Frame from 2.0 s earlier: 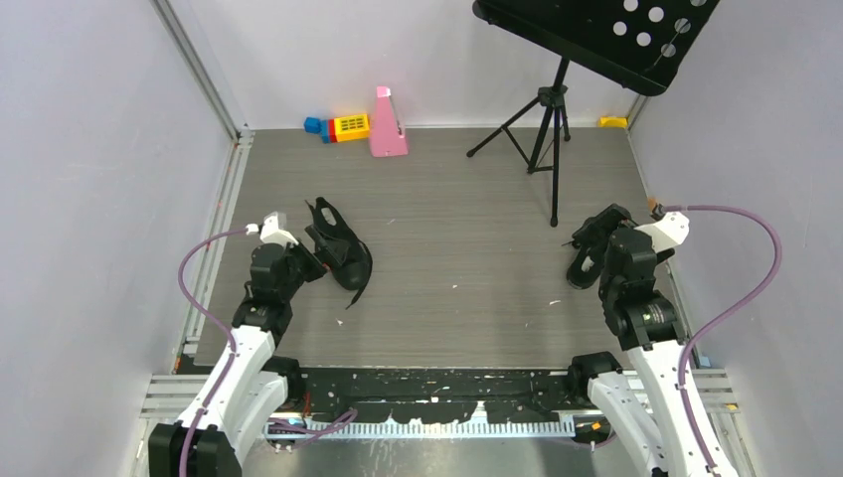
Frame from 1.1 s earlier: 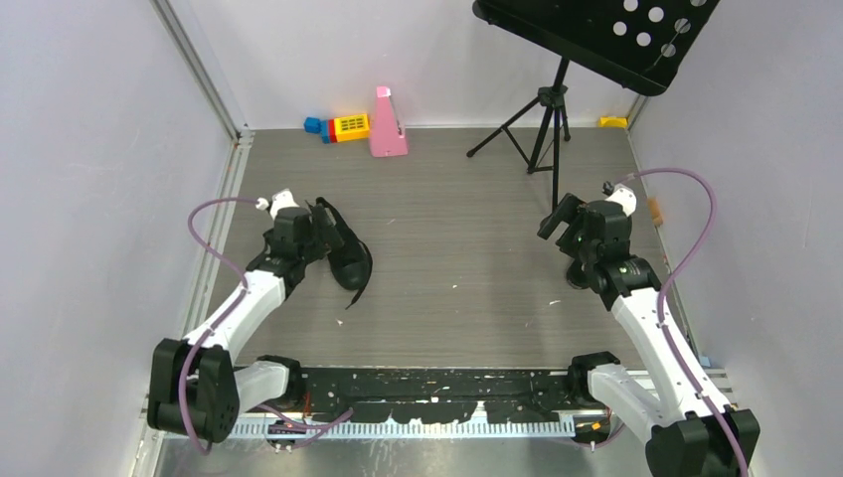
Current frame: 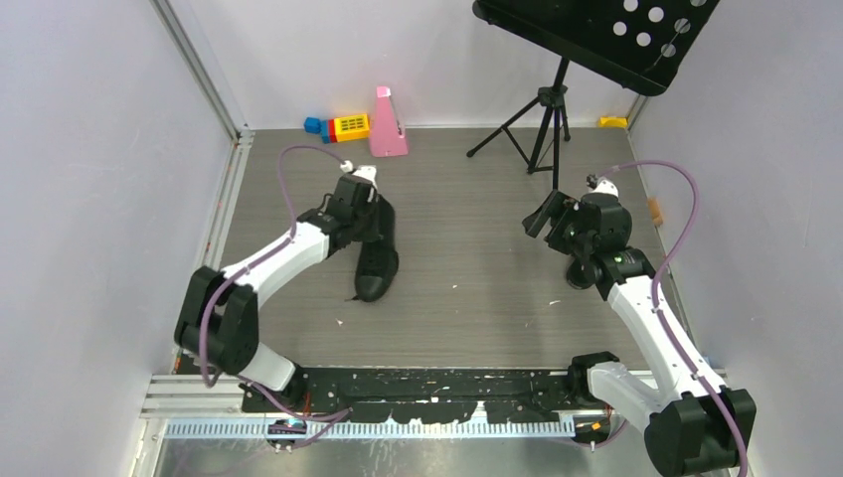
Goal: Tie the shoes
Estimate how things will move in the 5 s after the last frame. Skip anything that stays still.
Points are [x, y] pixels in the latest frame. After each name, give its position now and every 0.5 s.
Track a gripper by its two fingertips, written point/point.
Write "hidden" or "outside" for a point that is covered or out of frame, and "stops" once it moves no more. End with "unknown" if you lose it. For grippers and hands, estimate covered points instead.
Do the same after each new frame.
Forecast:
black lace-up shoe: [377, 248] [387, 262] [409, 267] [424, 254] [431, 248] stops
robot's left gripper: [375, 230]/[376, 230] [389, 244]/[390, 244] [412, 252]/[413, 252] [423, 218]/[450, 222] [373, 238]/[391, 239] [385, 251]/[399, 252] [407, 275]/[415, 277] [393, 250]/[406, 254] [405, 256]/[417, 260] [411, 250]/[411, 250] [384, 252]/[392, 255]
robot's right gripper: [526, 221]/[556, 235] [488, 229]/[510, 232] [495, 242]/[520, 248] [481, 268]/[504, 272] [461, 274]/[478, 273] [453, 265]/[462, 265] [465, 252]/[465, 252] [473, 255]/[473, 255] [473, 258]/[473, 258] [474, 258]/[478, 258] [472, 255]/[486, 254]

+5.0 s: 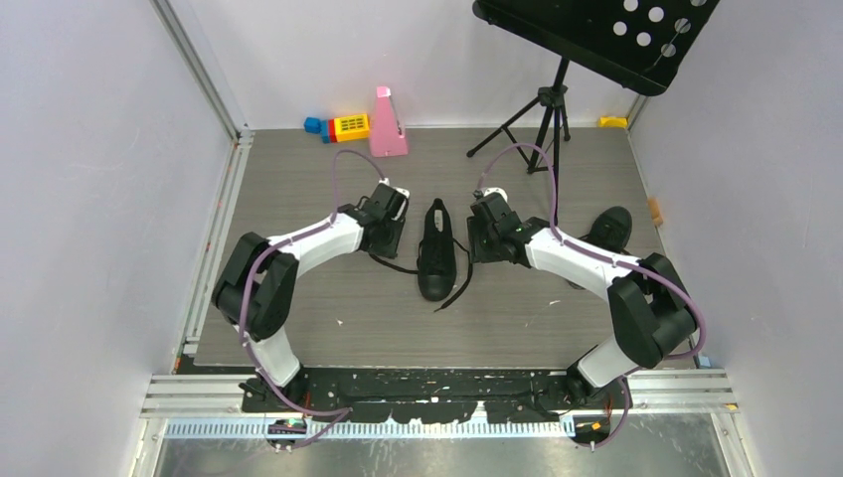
robot's left gripper: [385, 252]/[392, 254] [394, 258]/[411, 266] [401, 266]/[405, 268] [397, 275]/[406, 280] [400, 277]/[408, 282] [404, 279]/[404, 279] [373, 264]/[373, 264] [371, 250]/[371, 250] [370, 249]/[371, 249] [370, 244]/[371, 244] [369, 243]/[369, 243]
robot's right gripper: [472, 255]/[486, 254] [468, 256]/[484, 255] [468, 254]/[483, 253] [468, 254]/[483, 252] [468, 253]/[483, 252] [467, 255]/[482, 254] [461, 255]/[476, 254] [424, 246]/[442, 247] [408, 237]/[425, 229] [406, 244]/[417, 232] [405, 234]/[406, 232]

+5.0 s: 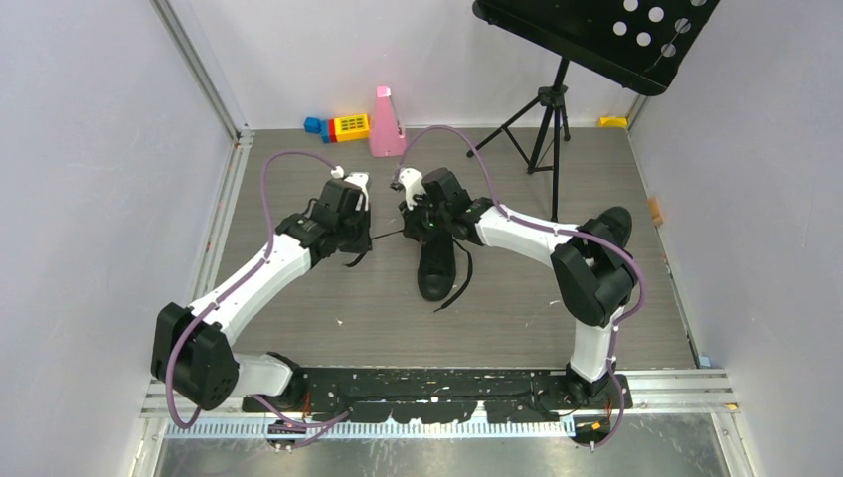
robot's left gripper: [369, 242]/[369, 242] [386, 247]/[386, 247] [397, 249]/[414, 252] [401, 223]/[431, 236] [419, 222]/[440, 233] [431, 229]/[432, 229] stops
robot's right gripper: [405, 233]/[406, 232] [417, 225]/[417, 225] [431, 221]/[431, 221] [428, 222]/[428, 222] [428, 219]/[428, 219] [429, 218]/[429, 218] [437, 221]/[437, 221] [437, 210]/[452, 212] [433, 205]/[445, 209] [433, 209]/[438, 211] [431, 213]/[437, 216]

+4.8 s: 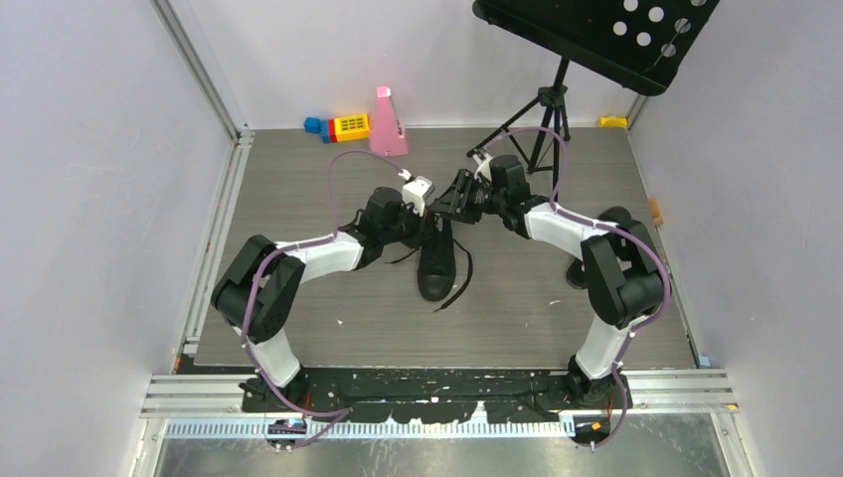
robot's left gripper: [432, 232]/[433, 232] [428, 231]/[430, 232] [415, 225]/[427, 231] [406, 225]/[423, 232] [425, 229]/[426, 229] [424, 223]/[425, 224] [424, 225]/[424, 225] [424, 226]/[424, 226] [424, 225]/[424, 225] [421, 223]/[426, 225] [408, 220]/[434, 235]

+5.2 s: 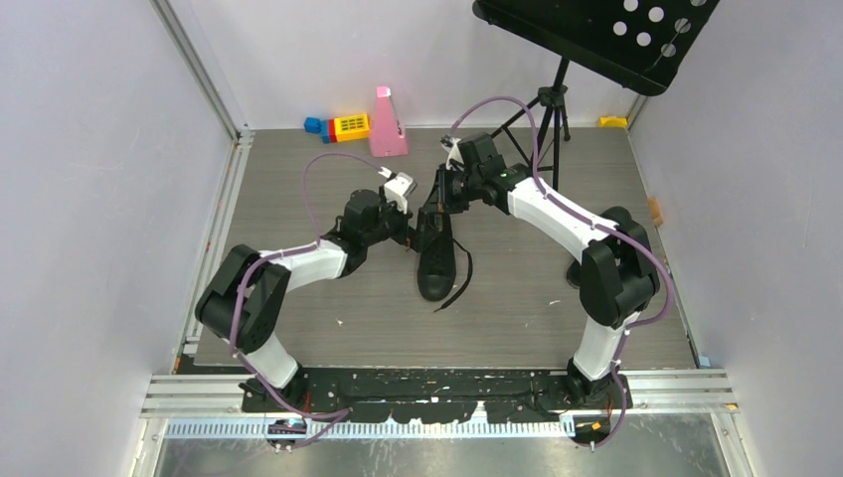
robot's left gripper: [413, 215]/[438, 231] [429, 222]/[430, 222] [421, 221]/[433, 229] [422, 209]/[444, 224] [434, 220]/[437, 222] [431, 224]/[433, 225] [428, 211]/[439, 219] [432, 217]/[432, 217] [430, 224]/[430, 224] stops
robot's right gripper: [423, 212]/[423, 212] [428, 205]/[428, 205] [434, 208]/[434, 208] [433, 209]/[433, 209] [434, 205]/[434, 205] [434, 204]/[434, 204] [434, 204]/[434, 204] [436, 203]/[436, 203] [442, 213]/[453, 215] [457, 243]/[478, 246] [463, 263]/[478, 266]

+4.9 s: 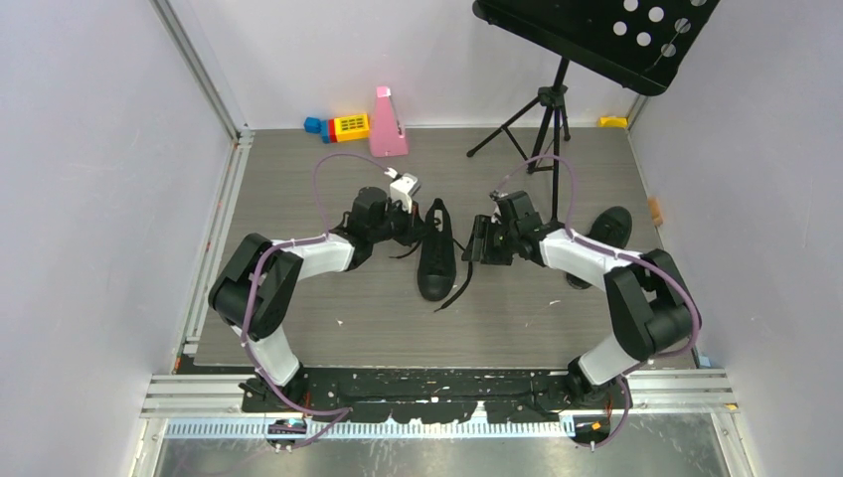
robot's right gripper: [463, 258]/[481, 260] [473, 257]/[473, 257] [468, 221]/[468, 221] [453, 207]/[453, 207] [441, 212]/[442, 212] [434, 213]/[435, 214] [431, 220]/[433, 221] [432, 241]/[436, 242] [441, 224]/[452, 226] [454, 226]/[458, 227] [451, 228]/[457, 229]

